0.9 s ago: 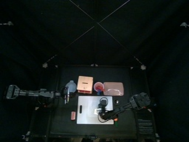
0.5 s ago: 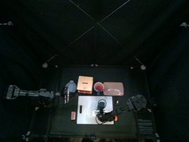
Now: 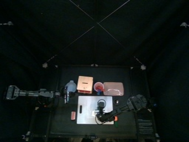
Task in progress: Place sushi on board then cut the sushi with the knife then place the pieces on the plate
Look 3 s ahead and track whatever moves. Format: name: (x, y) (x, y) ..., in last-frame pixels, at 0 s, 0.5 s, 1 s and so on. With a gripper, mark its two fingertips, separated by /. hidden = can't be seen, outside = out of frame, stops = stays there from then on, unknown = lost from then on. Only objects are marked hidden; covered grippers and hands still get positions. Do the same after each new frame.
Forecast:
right gripper: (97, 112)/(102, 113) (97, 111)/(109, 112) (100, 104)/(108, 99) (102, 98)/(106, 87) (100, 98)/(102, 87) (99, 96)/(101, 85) (99, 93)/(100, 83)

